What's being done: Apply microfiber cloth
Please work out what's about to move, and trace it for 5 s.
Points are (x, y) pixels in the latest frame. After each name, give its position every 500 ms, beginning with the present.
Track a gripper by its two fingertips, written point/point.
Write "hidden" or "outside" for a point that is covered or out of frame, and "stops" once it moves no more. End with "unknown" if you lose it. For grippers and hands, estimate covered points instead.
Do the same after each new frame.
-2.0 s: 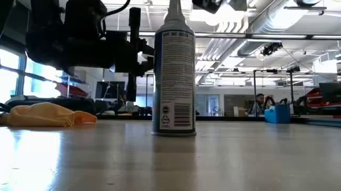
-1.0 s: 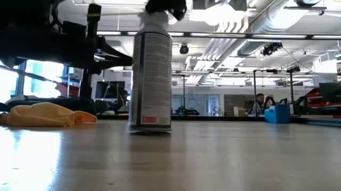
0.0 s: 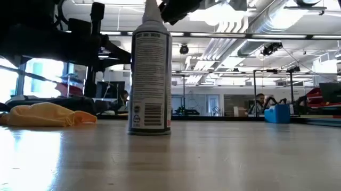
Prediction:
aerosol duster can: (151, 72) (157, 69) (162, 67) (166, 66) (167, 65) (168, 65) stops
black smartphone: (121, 55) (116, 55) (111, 55) (111, 54) (114, 52) (114, 51) (115, 50) (118, 49) (122, 49) stops
left gripper: (136, 58)/(136, 62) (132, 59)/(132, 63) (128, 60)/(128, 63) (129, 59)/(129, 62) (133, 57)/(133, 60) (133, 56)/(133, 59) (134, 54)/(134, 58) (138, 55)/(138, 59) (142, 55)/(142, 59) stops
right gripper: (159, 15)/(169, 23) (158, 11)/(175, 21) (157, 7)/(181, 18) (159, 3)/(185, 14) (160, 2)/(186, 10) (158, 4)/(187, 10) (155, 6)/(187, 10) (154, 5)/(188, 7) (155, 3)/(189, 4) (155, 6)/(189, 9) (155, 8)/(189, 10)

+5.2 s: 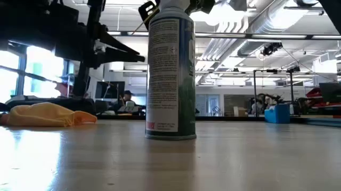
black smartphone: (123, 51) (122, 51) (121, 51) (120, 51) (123, 51) (124, 45) (105, 37) (80, 41) (48, 49) (15, 63) (2, 34)
left gripper: (143, 57)/(143, 60) (142, 56)/(142, 60) (141, 56)/(141, 60) (140, 56)/(140, 59) (143, 54)/(143, 58) (140, 37)/(137, 43) (130, 34)/(127, 40) (98, 19)/(94, 25) (55, 8)/(51, 15) (20, 12)/(15, 17) outside
right gripper: (155, 8)/(189, 11) (155, 8)/(189, 11) (155, 8)/(189, 11) (156, 8)/(189, 11) (155, 8)/(189, 11) (153, 8)/(186, 11) (152, 8)/(185, 11) outside outside (133, 29)/(173, 11) (154, 60)/(182, 45)

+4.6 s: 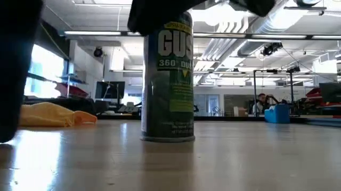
aerosol duster can: (168, 63) (172, 72) (155, 81) (165, 80) (167, 84) (178, 87) stops
black smartphone: (8, 66) (1, 27) hidden (1, 24) (28, 22) (67, 58) (80, 49) (101, 13) (109, 17) (115, 19) (112, 12)
left gripper: (13, 13)/(8, 19) outside outside outside (35, 0)/(32, 4) (76, 33)/(72, 37) (90, 22)/(86, 27) (108, 0)/(104, 0) (116, 0)/(113, 4) (121, 2)/(118, 6) (114, 0)/(109, 8)
right gripper: (133, 29)/(173, 11) (159, 68)/(184, 53) (141, 109)/(166, 95) (139, 127)/(180, 119) (151, 125)/(178, 118) (166, 117)/(186, 119) (170, 81)/(184, 74) (134, 4)/(144, 0) (130, 0)/(138, 0) (129, 2)/(136, 0) (123, 0)/(129, 0)

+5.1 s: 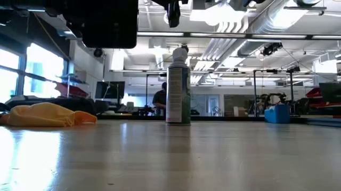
black smartphone: (111, 11) (117, 8) (121, 9) (158, 6) (188, 4) (185, 10) (175, 18) (162, 27) (141, 36) (133, 29) (128, 19)
orange microfiber cloth: (48, 116) (48, 116) (48, 116) (48, 116) (48, 116) (50, 116) (54, 117) (65, 107) (100, 55) (111, 33) (117, 21)
left gripper: (113, 0)/(108, 8) (109, 3)/(96, 29) (100, 3)/(88, 29) (90, 40)/(82, 54) (76, 90)/(70, 93) (69, 109)/(63, 111) (67, 112)/(62, 116) (73, 104)/(68, 108) (110, 46)/(106, 51) (119, 21)/(116, 27) (124, 7)/(121, 13)
right gripper: (121, 0)/(128, 0) outside outside outside outside outside outside (154, 1)/(161, 1) (135, 5)/(142, 7) (131, 3)/(138, 4) (129, 0)/(136, 0)

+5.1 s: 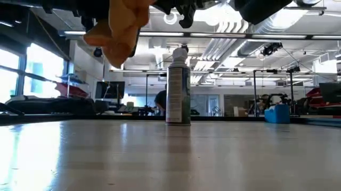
black smartphone: (124, 20) (110, 7) hidden hidden hidden hidden hidden hidden hidden hidden (116, 2)
orange microfiber cloth: (120, 25) (106, 8) hidden (64, 1) hidden hidden hidden hidden (137, 0) (123, 1) hidden

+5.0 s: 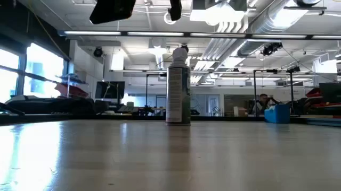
orange microfiber cloth: hidden hidden (98, 2) (88, 8) (81, 9) (103, 3) (117, 5) (126, 9) (136, 13) (137, 24) (127, 34)
left gripper: outside outside outside (97, 0)/(93, 3) (89, 0)/(85, 1) outside outside outside (136, 0)/(132, 0) (136, 3)/(132, 5) (125, 3)/(121, 9)

